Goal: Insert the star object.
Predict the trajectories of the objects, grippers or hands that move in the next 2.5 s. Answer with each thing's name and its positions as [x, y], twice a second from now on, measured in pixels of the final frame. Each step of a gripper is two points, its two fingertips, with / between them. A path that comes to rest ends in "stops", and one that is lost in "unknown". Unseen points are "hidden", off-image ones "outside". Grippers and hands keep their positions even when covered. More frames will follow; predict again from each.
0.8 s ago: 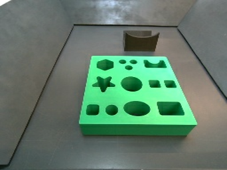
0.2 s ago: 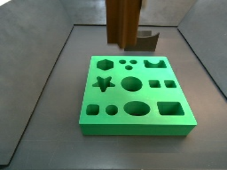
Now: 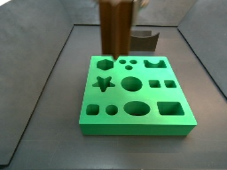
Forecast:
brown star-shaped peg: [116, 27] [108, 54] [104, 62] [103, 67] [104, 68] [103, 71]
robot gripper: [102, 16]/[134, 24] [96, 45]/[124, 53] [92, 54]/[119, 61] [92, 59]/[117, 66] [93, 61]/[119, 69] [92, 64]/[118, 71]

